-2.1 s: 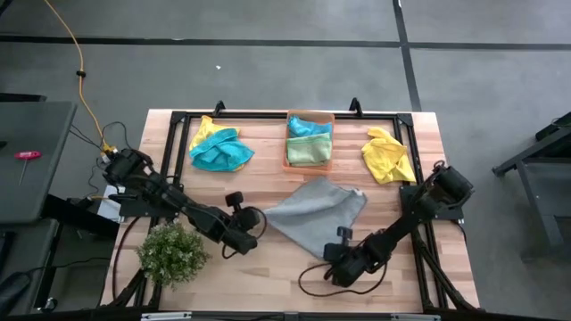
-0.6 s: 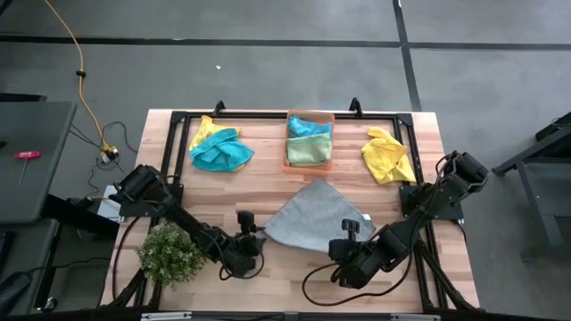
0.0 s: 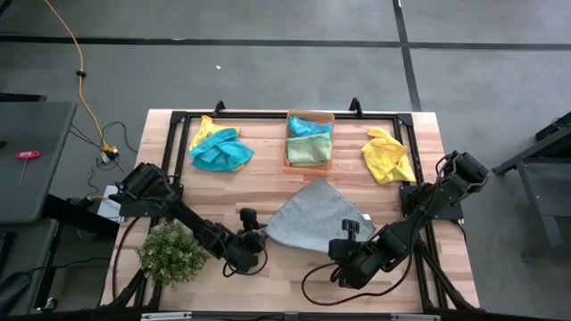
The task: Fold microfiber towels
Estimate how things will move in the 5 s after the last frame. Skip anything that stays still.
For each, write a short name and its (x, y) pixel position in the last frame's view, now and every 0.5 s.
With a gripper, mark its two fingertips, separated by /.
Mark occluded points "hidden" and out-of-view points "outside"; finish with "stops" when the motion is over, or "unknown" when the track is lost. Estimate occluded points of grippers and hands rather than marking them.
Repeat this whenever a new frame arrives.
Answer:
grey microfiber towel: (319, 220) (319, 220) (321, 223) (327, 227) (327, 227) (327, 228) (327, 229) (327, 229) (327, 231) (327, 238) (327, 245)
robot's left gripper: (268, 221)/(268, 230) (268, 217)/(268, 221) (253, 233)/(253, 233) (268, 247)/(267, 248) (279, 247)/(275, 258) (280, 239)/(277, 247) (277, 242)/(276, 245) (280, 244)/(277, 252) (282, 241)/(279, 248) (280, 250)/(280, 250) (272, 261)/(272, 261)
robot's right gripper: (330, 254)/(330, 254) (330, 254)/(330, 254) (342, 258)/(342, 258) (352, 261)/(352, 261) (351, 260)/(351, 260) (350, 260)/(350, 260) (350, 261)/(350, 261) (349, 260)/(349, 260) (349, 260)/(349, 260) (349, 260)/(349, 260) (354, 285)/(354, 285)

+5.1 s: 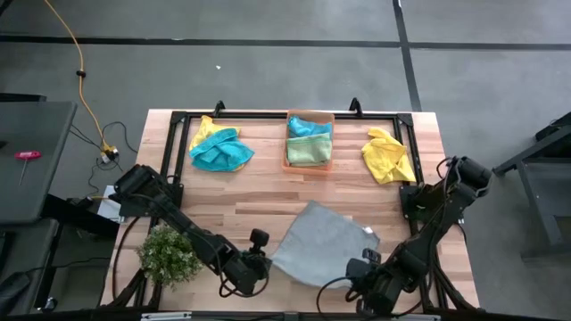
grey microfiber towel: (327, 247) (334, 240) (331, 236) (329, 232) (328, 230) (330, 229) (333, 230) (336, 231) (332, 227) (325, 222) (309, 217)
robot's left gripper: (272, 262)/(272, 262) (285, 239)/(285, 239) (300, 214)/(300, 214) (303, 208)/(303, 208) (305, 207)/(305, 207) (306, 203)/(306, 206) (307, 199)/(307, 207) (303, 223)/(300, 231) (314, 222)/(314, 224) (297, 214)/(297, 214) (271, 218)/(271, 218)
robot's right gripper: (351, 289)/(351, 289) (367, 277)/(367, 277) (374, 257)/(374, 257) (379, 242)/(379, 242) (380, 236)/(380, 236) (382, 235)/(382, 235) (383, 234)/(391, 228) (382, 235)/(391, 229) (370, 235)/(377, 228) (356, 232)/(361, 226) (345, 228)/(349, 222)

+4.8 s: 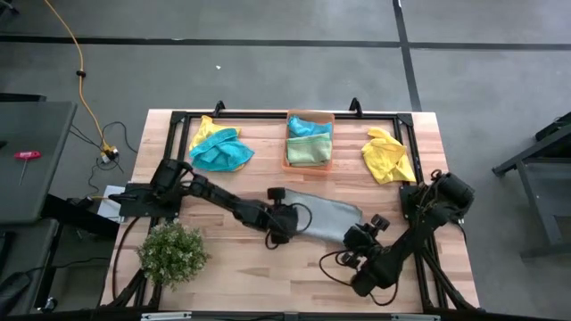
grey microfiber towel: (317, 217) (296, 218) (295, 218) (295, 218) (295, 218) (295, 218) (295, 218) (295, 218) (295, 219) (296, 224) (297, 229)
robot's left gripper: (284, 215)/(284, 215) (266, 223)/(266, 223) (268, 231)/(268, 231) (262, 239)/(261, 247) (264, 235)/(263, 248) (263, 234)/(262, 247) (263, 234)/(262, 246) (262, 235)/(261, 247) (261, 241)/(260, 247) (259, 244)/(259, 244) (260, 239)/(260, 239)
robot's right gripper: (352, 230)/(357, 224) (336, 226)/(338, 219) (339, 225)/(340, 218) (338, 227)/(340, 219) (336, 227)/(337, 220) (329, 236)/(328, 228) (334, 233)/(332, 226) (335, 234)/(334, 227) (335, 234)/(334, 227) (338, 235)/(338, 235) (341, 241)/(341, 240)

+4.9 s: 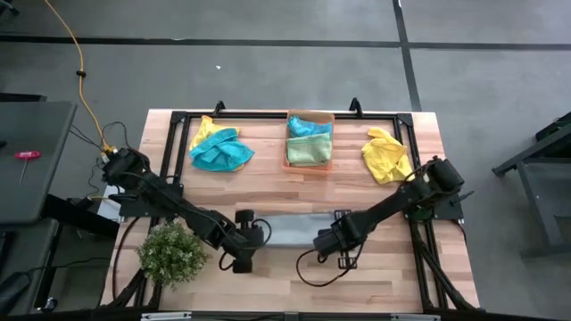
grey microfiber towel: (297, 230) (295, 223) (294, 219) (294, 216) (294, 215) (294, 215) (294, 214) (294, 214) (294, 214) (294, 214) (302, 210)
robot's left gripper: (259, 243)/(259, 243) (259, 220)/(259, 220) (255, 216)/(255, 216) (254, 213)/(254, 213) (255, 203)/(257, 207) (256, 204)/(257, 212) (273, 210)/(271, 219) (274, 220)/(270, 229) (245, 197)/(243, 208) (238, 194)/(236, 205) (239, 195)/(237, 205)
robot's right gripper: (342, 243)/(342, 243) (334, 222)/(334, 222) (333, 214)/(333, 214) (332, 209)/(332, 208) (334, 199)/(338, 189) (350, 201)/(353, 190) (357, 210)/(365, 202) (338, 210)/(344, 206) (329, 214)/(336, 211) (328, 213)/(332, 210) (358, 205)/(358, 205)

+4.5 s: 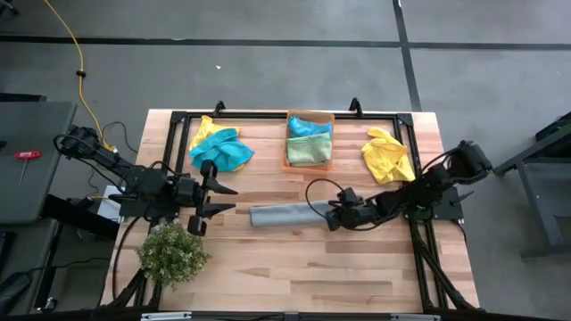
grey microfiber towel: (294, 214) (302, 210) (310, 206) (316, 203) (309, 205) (302, 206) stops
robot's left gripper: (238, 194)/(236, 205) (239, 195)/(237, 205) (254, 196)/(255, 202) (271, 212)/(271, 212) (279, 211)/(279, 211) stops
robot's right gripper: (328, 213)/(332, 210) (358, 205)/(358, 205) (349, 200)/(350, 200) (346, 198)/(346, 198) (334, 205)/(334, 205) (313, 207)/(313, 207) (299, 211)/(299, 211) (293, 212)/(293, 212) (290, 212)/(291, 212) (286, 212)/(291, 207) (306, 203)/(312, 194)

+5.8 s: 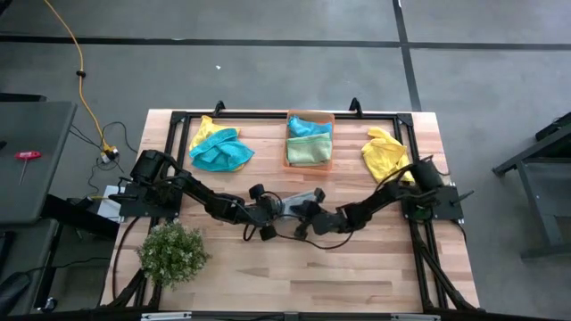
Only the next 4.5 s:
grey microfiber towel: (298, 206) (298, 206) (299, 206) (299, 206) (299, 206) (299, 206) (299, 202) (300, 192) (301, 182) (292, 149)
robot's left gripper: (280, 208)/(280, 208) (280, 208)/(280, 208) (280, 208)/(280, 208) (280, 209)/(280, 209) (279, 209)/(279, 209) (279, 209)/(279, 209) (279, 209)/(279, 209) (271, 208)/(271, 208) (257, 182)/(257, 182) (250, 173)/(250, 173)
robot's right gripper: (290, 208)/(290, 208) (284, 206)/(284, 206) (327, 197)/(330, 194) (323, 203)/(331, 194) (344, 206)/(354, 199) (318, 203)/(325, 199) (304, 208)/(311, 203) (308, 204)/(311, 202) (311, 189)/(311, 188) (301, 149)/(301, 149)

